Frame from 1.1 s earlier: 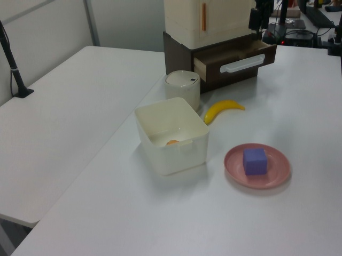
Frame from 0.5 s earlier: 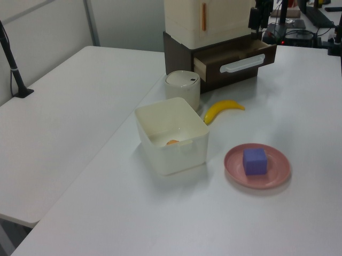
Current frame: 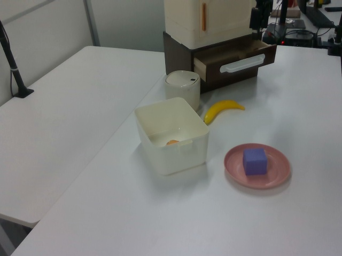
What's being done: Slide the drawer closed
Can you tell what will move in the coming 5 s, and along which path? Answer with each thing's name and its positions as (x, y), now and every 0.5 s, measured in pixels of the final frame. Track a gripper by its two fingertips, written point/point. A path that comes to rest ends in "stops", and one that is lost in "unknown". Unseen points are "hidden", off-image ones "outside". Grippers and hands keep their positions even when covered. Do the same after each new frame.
brown drawer with white handle: (233, 58) (233, 58) (233, 58) (233, 58) (233, 58) (233, 58) (231, 56) (227, 53) (223, 50) stops
gripper: (264, 28)/(255, 39) (270, 30)/(262, 41) (278, 37)/(270, 47) (281, 62)/(280, 63) (266, 81)/(266, 81) (253, 87)/(253, 88) (247, 79)/(246, 79) (243, 71)/(243, 71) (241, 66)/(241, 66) (240, 63)/(240, 63) (255, 69)/(255, 69)

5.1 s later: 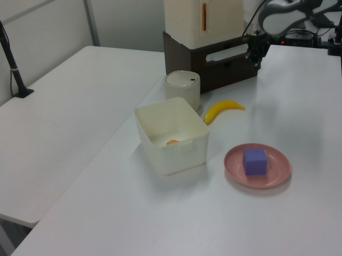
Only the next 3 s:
gripper: (258, 68)/(258, 68) (270, 46)/(270, 46) (273, 26)/(267, 31) (265, 20)/(255, 30) (259, 24)/(245, 32) (256, 32)/(243, 41) (257, 32)/(249, 43)

